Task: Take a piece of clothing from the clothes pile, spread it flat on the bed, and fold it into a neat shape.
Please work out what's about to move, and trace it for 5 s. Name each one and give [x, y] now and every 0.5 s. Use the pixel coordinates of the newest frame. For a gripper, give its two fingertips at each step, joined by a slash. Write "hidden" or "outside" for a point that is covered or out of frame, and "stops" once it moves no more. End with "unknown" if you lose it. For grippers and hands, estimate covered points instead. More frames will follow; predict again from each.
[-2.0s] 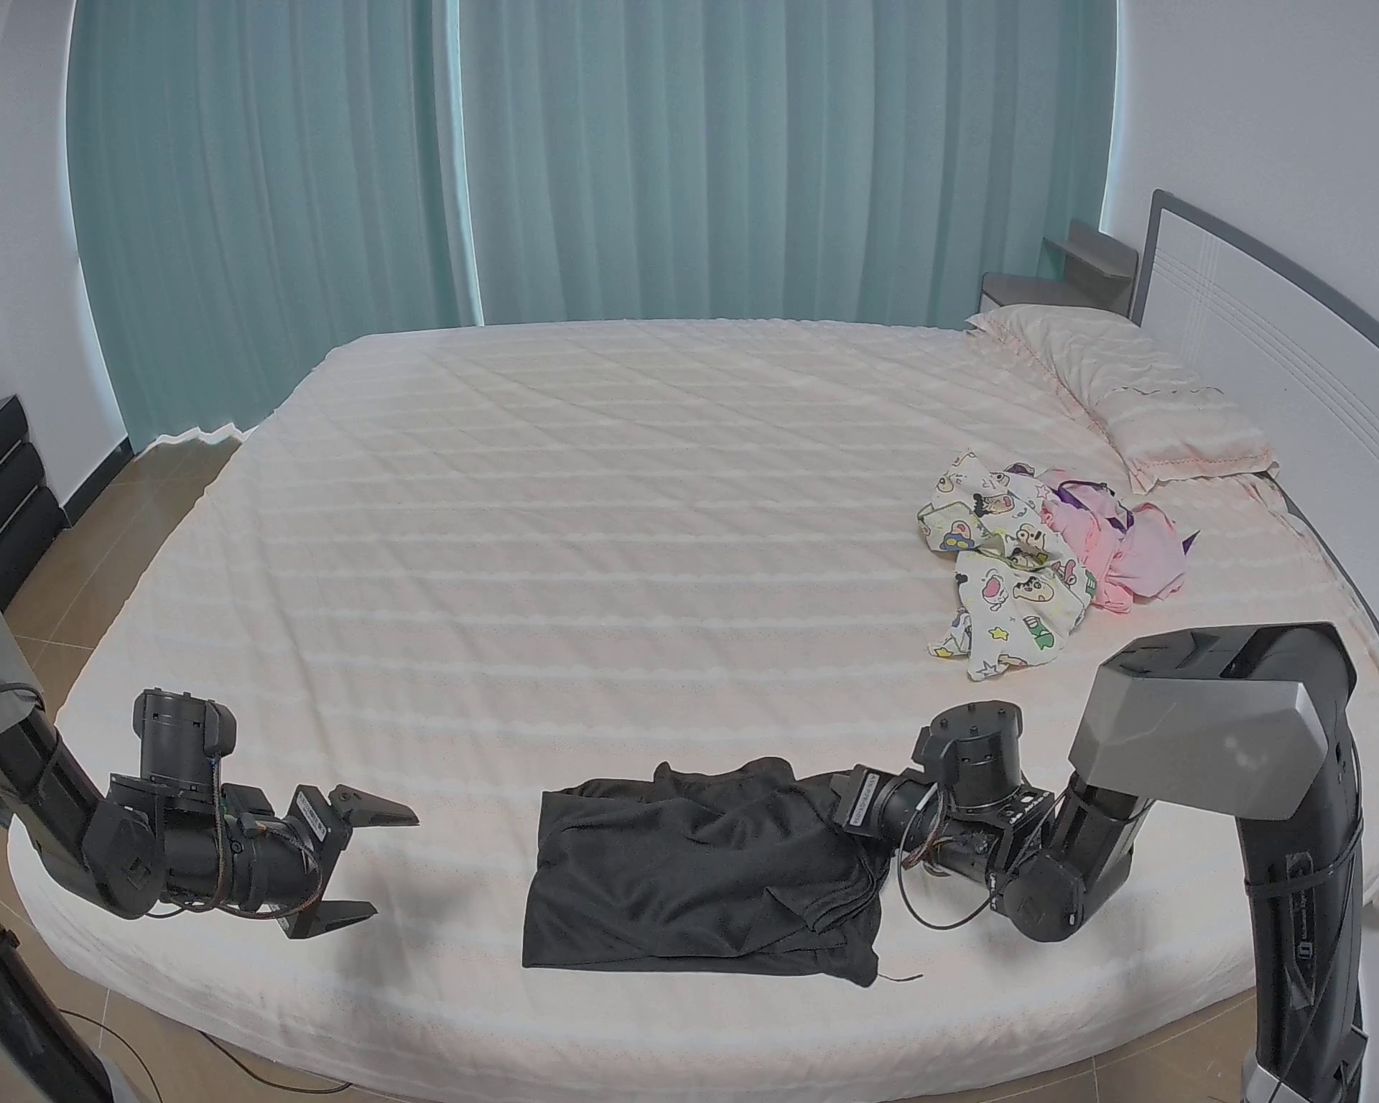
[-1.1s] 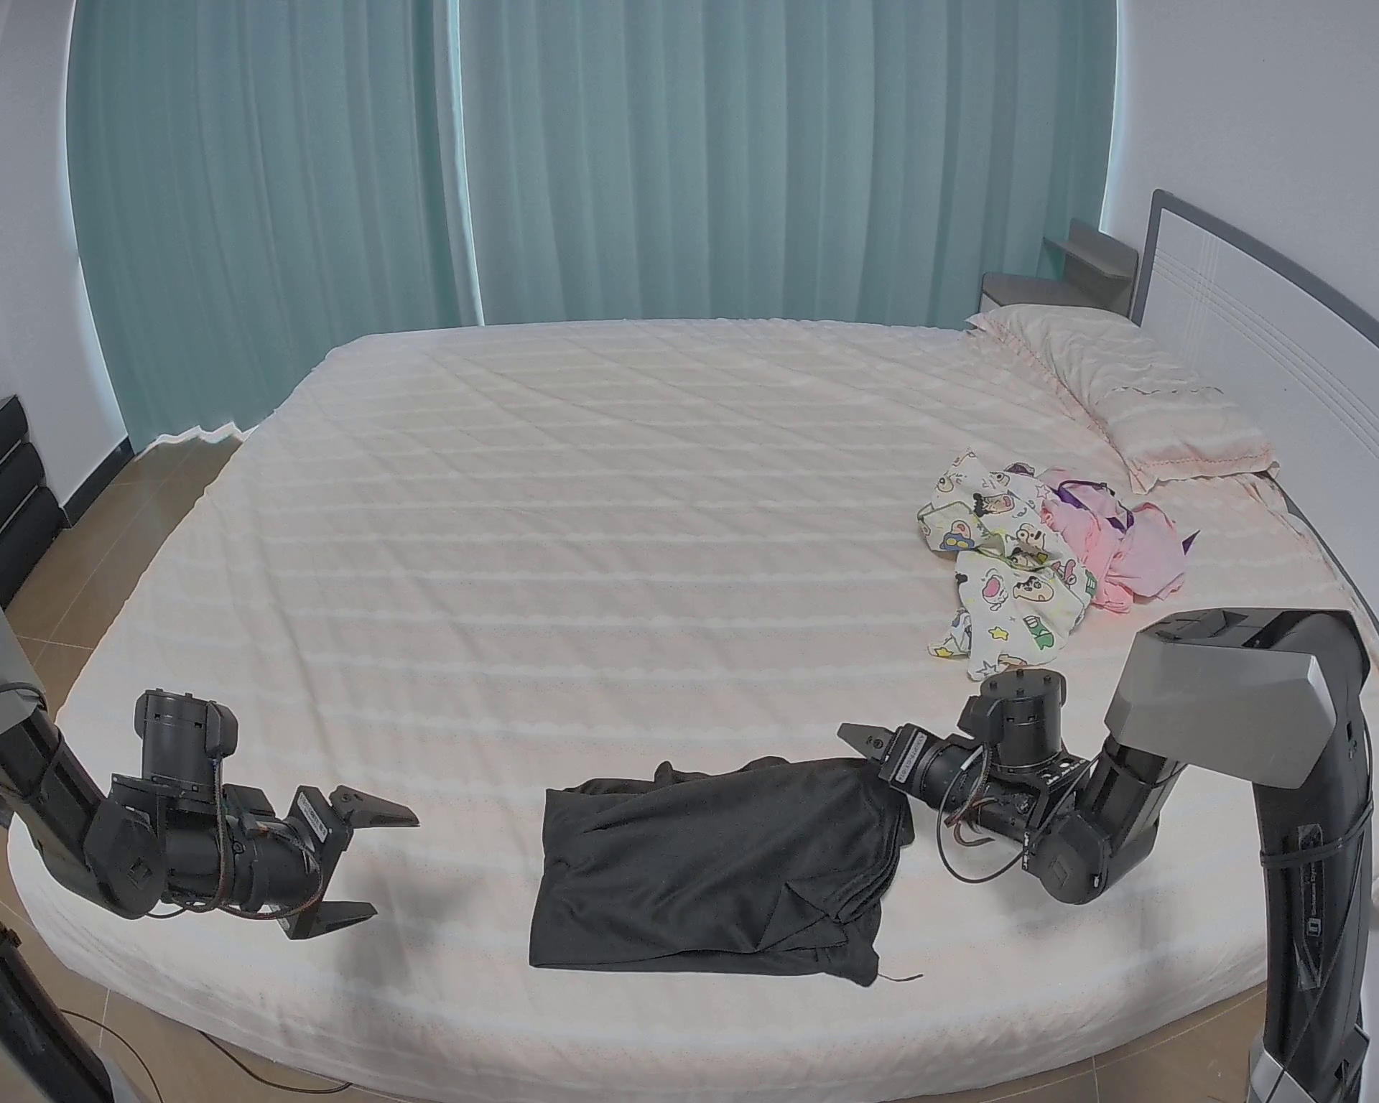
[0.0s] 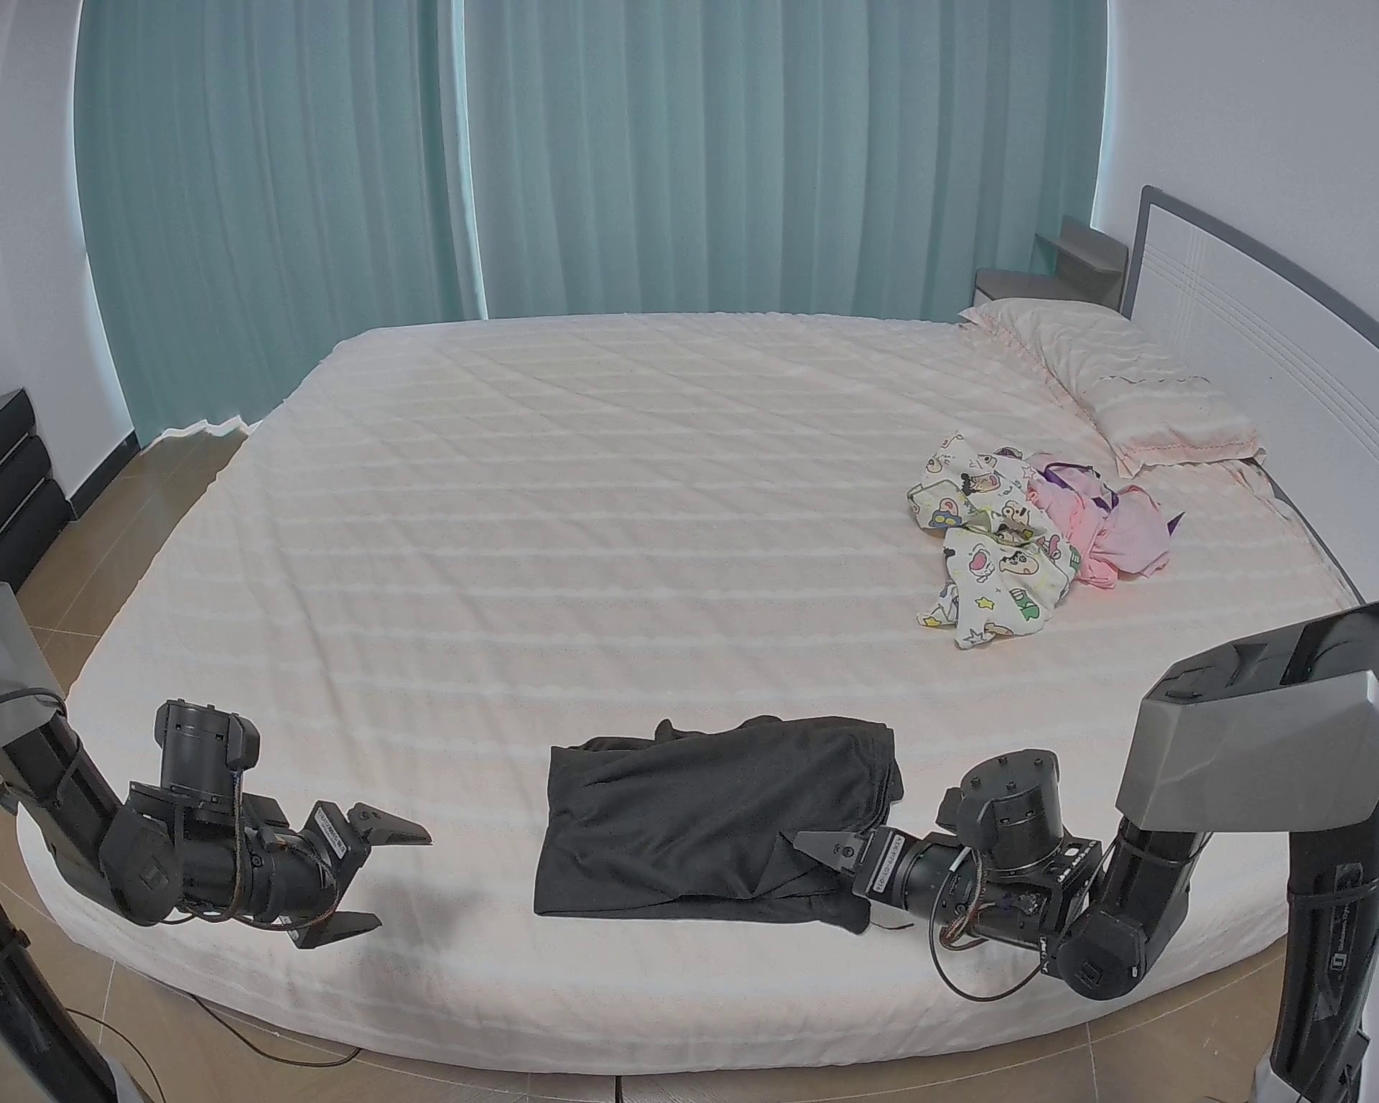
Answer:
robot's right gripper: [803, 836]/[879, 867] [781, 815]/[856, 842] [844, 847]/[848, 848] [889, 884]/[893, 884] [905, 905]/[909, 905] [896, 835]/[972, 843] [853, 718]/[917, 760] [838, 711]/[895, 755] [881, 721]/[885, 723] [893, 717]/[899, 722] [896, 687]/[954, 742]

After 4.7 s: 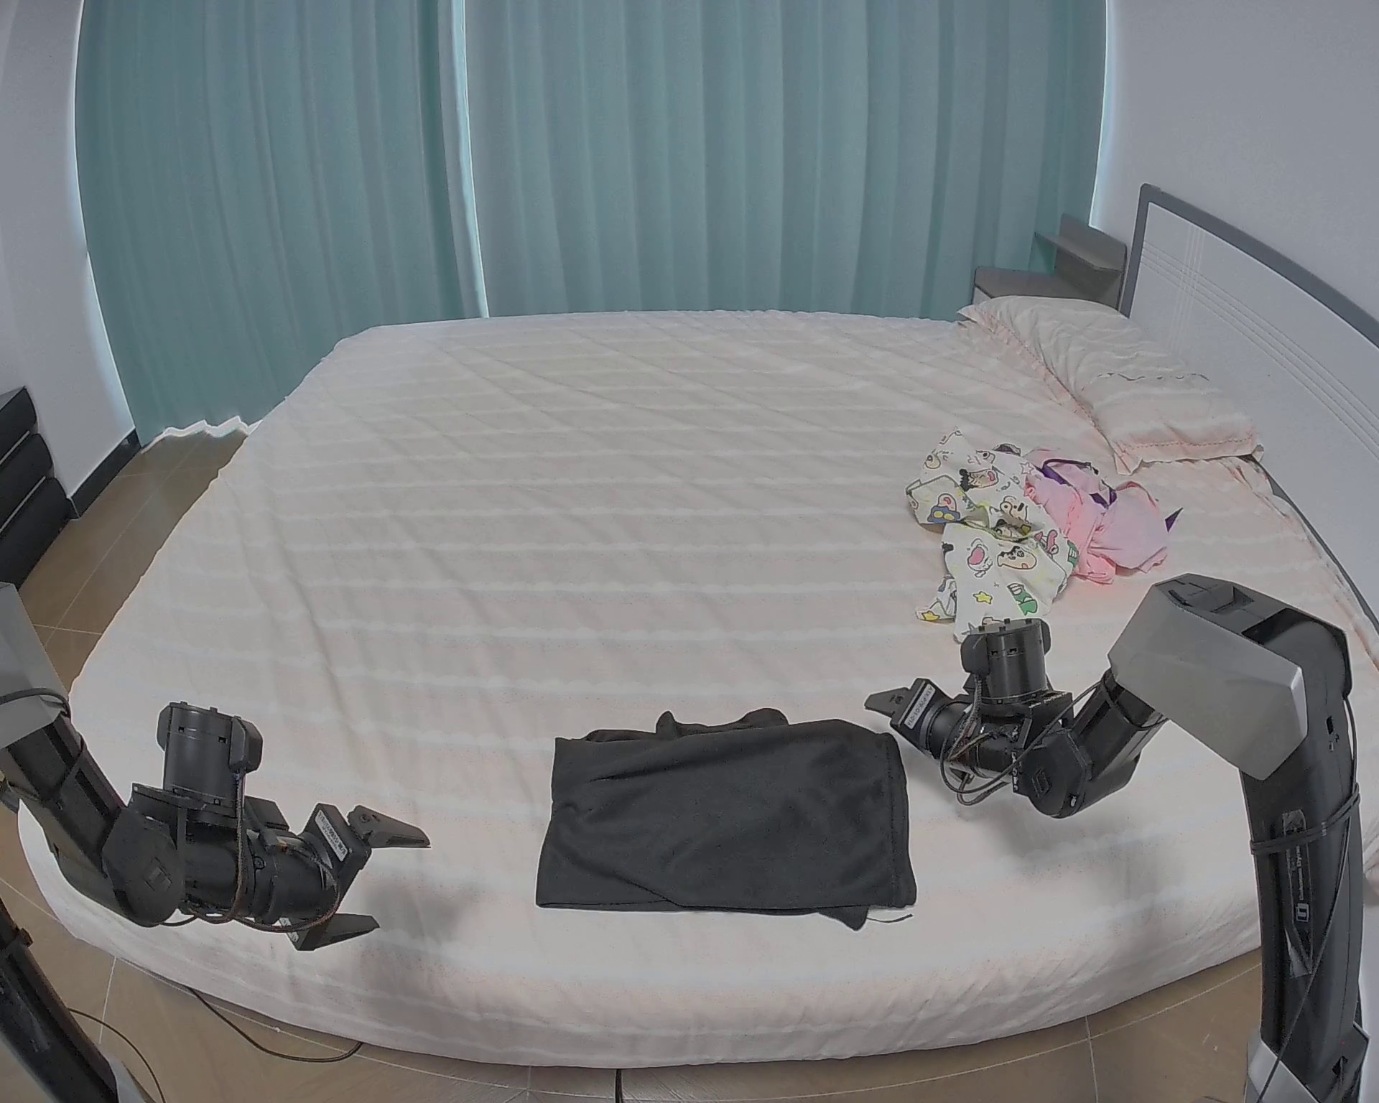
black garment: [726, 819] [728, 842] [727, 874] [708, 894] [678, 901] [659, 905] [659, 905] [651, 905] [631, 903] [605, 904] [595, 908]
robot's left gripper: [375, 921]/[425, 841] [374, 910]/[421, 827] [375, 909]/[421, 826] [399, 919]/[454, 841] [413, 887]/[492, 845] [457, 882]/[541, 862] [497, 890]/[562, 877] [511, 894]/[518, 892] [482, 885]/[490, 883] [453, 872]/[460, 870] [439, 865]/[446, 863]
robot's right gripper: [874, 701]/[917, 737] [918, 716]/[975, 774] [907, 769]/[961, 828] [905, 793]/[962, 850] [906, 792]/[962, 848] [906, 808]/[962, 857] stops

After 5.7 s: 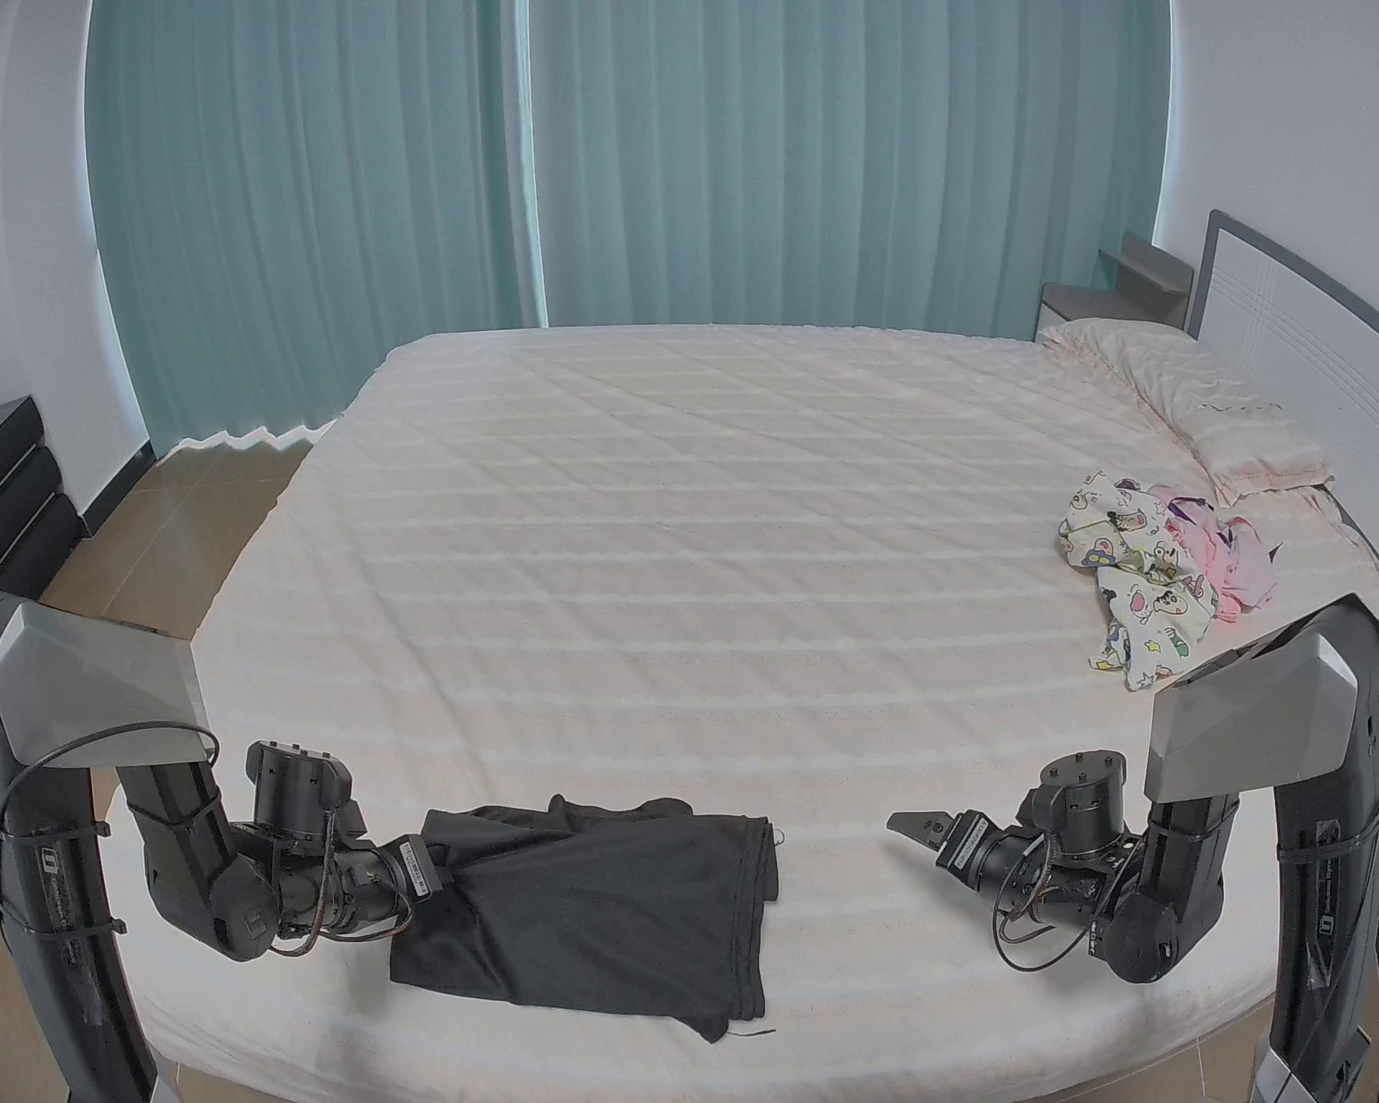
black garment: [588, 913] [590, 897] [593, 880] [595, 864] [621, 864] [666, 872] [670, 877] stops
robot's left gripper: [440, 879]/[448, 875] [389, 889]/[454, 844] [376, 924]/[435, 872] [376, 922]/[435, 871] [365, 923]/[422, 871] stops
robot's right gripper: [899, 816]/[956, 864] [898, 815]/[955, 863] [895, 819]/[953, 866] [885, 824]/[944, 870] [798, 869]/[872, 899] [774, 920]/[848, 935] [835, 949]/[839, 949] [812, 958]/[881, 964] [823, 800]/[899, 830] [786, 761]/[860, 797] [838, 777]/[842, 779]

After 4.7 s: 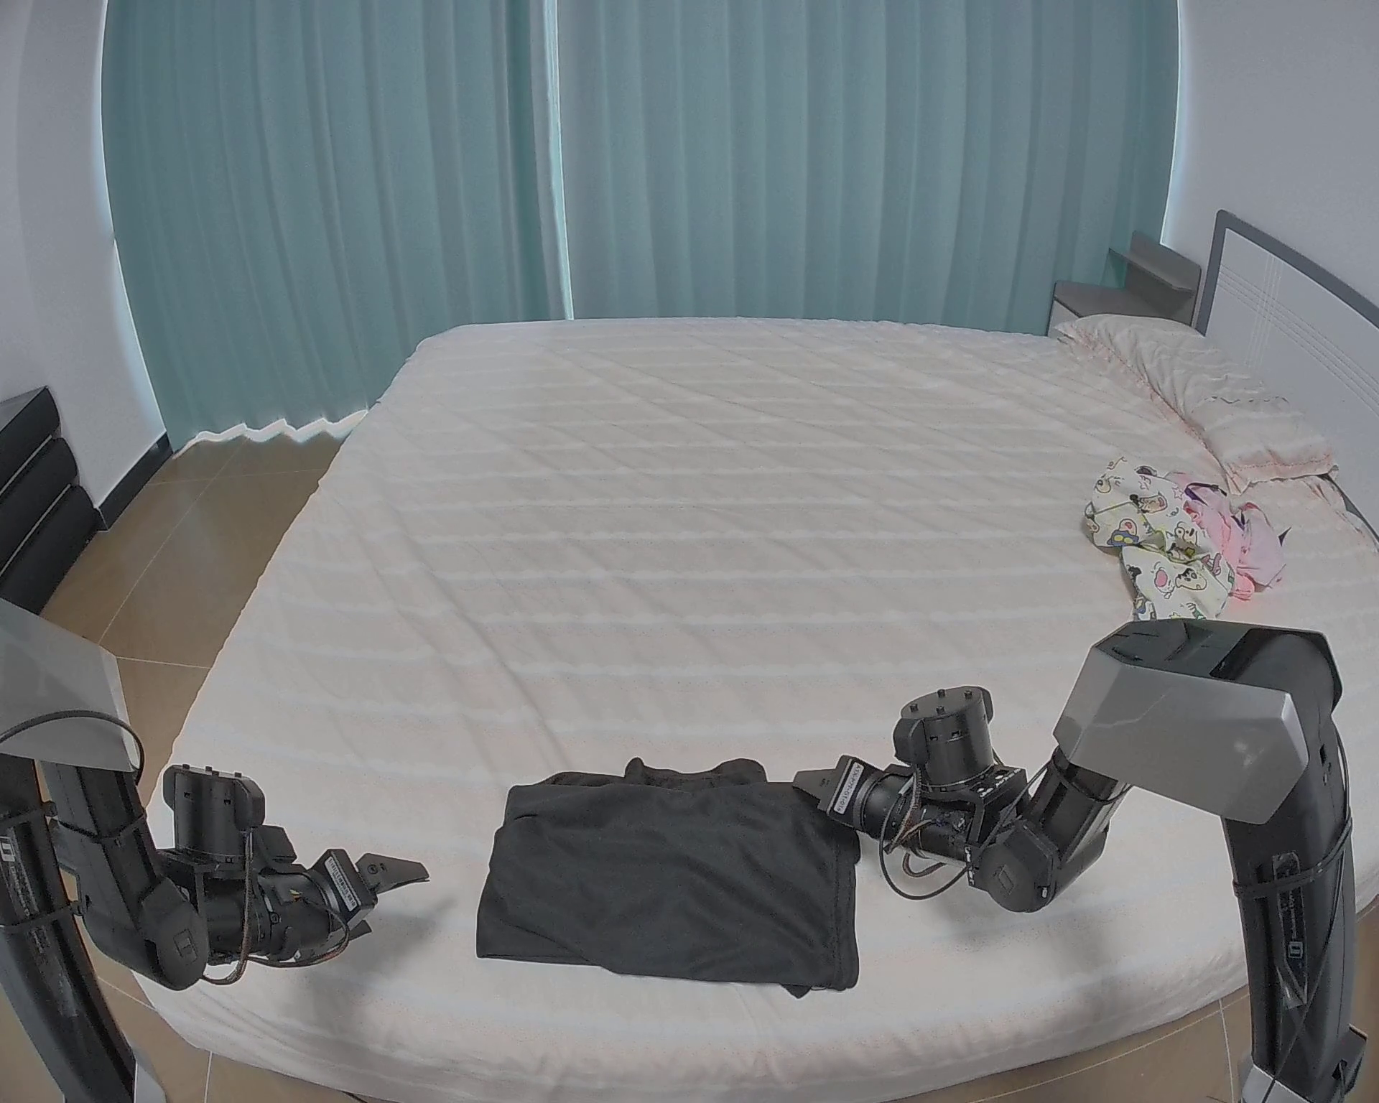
robot's left gripper: [366, 924]/[423, 873] [366, 925]/[423, 873] [366, 925]/[423, 873] [351, 888]/[405, 835] [275, 830]/[324, 781] [213, 896]/[260, 881] [175, 965]/[227, 1005] [76, 924]/[155, 969] [32, 903]/[117, 933] [23, 902]/[109, 929] [65, 917]/[160, 969]
robot's right gripper: [802, 774]/[848, 796] [842, 774]/[846, 776] [817, 758]/[874, 791] [892, 717]/[958, 766] [1042, 708]/[1099, 759] [1201, 766]/[1248, 804] [1301, 873]/[1347, 869] [1325, 885]/outside [1346, 864]/outside [1313, 909]/outside [1290, 935]/[1365, 884]

